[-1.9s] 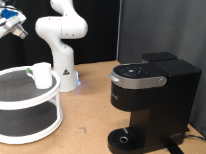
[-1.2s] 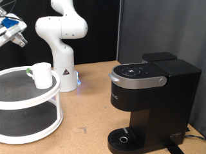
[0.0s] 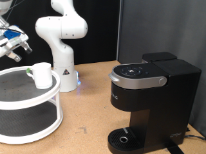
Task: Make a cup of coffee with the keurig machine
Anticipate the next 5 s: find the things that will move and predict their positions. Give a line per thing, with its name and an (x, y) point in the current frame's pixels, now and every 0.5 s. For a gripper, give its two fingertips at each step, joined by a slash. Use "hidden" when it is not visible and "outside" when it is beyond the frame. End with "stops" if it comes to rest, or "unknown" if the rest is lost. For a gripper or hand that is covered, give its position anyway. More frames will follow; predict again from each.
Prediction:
white mug with green tape: (41, 75) (41, 75) (41, 75) (41, 75) (43, 72) (43, 66) (48, 65) (53, 67) (59, 69) (66, 72) (74, 77)
robot gripper: (19, 59)/(30, 52) (22, 67)/(32, 57) (24, 72)/(33, 62) (27, 74)/(33, 65) (28, 71)/(31, 67) (28, 65)/(30, 62) (32, 64)/(34, 62) (37, 66)/(40, 63) (43, 67)/(45, 64) (50, 70)/(52, 67) (57, 74)/(60, 71)

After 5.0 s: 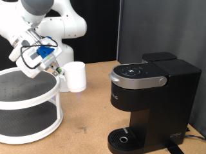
white mug with green tape: (74, 77) (78, 89) (80, 102) (87, 107) (97, 114) (111, 120) (121, 121) (122, 123) (121, 124) (120, 125) (119, 126)
robot gripper: (57, 74)/(60, 71) (61, 85)/(63, 82) (63, 98)/(66, 94) (70, 103)/(72, 100) (80, 110)/(82, 106) (94, 116)/(97, 112) (104, 118)/(107, 114) (104, 119)/(107, 113) (98, 118)/(102, 109) (91, 118)/(97, 104) (89, 114)/(95, 99)

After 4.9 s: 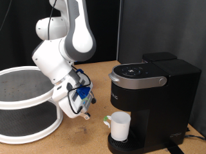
robot gripper: (88, 117)/(94, 102) (93, 101)/(96, 88) (94, 86)/(97, 73) (95, 73)/(98, 61) (95, 55)/(98, 44) (100, 44)/(101, 34) (108, 41)/(105, 31) (115, 38)/(109, 29) (123, 36)/(116, 28) (131, 36)/(121, 29) (138, 36)/(127, 31)

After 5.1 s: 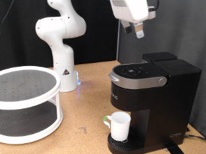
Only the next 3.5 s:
robot gripper: (140, 36)/(129, 31) (145, 46)/(131, 39) (142, 54)/(132, 48) (138, 62)/(131, 58) (133, 69)/(130, 67) (131, 72)/(129, 70) (129, 73)/(128, 71) (128, 74)/(127, 72)

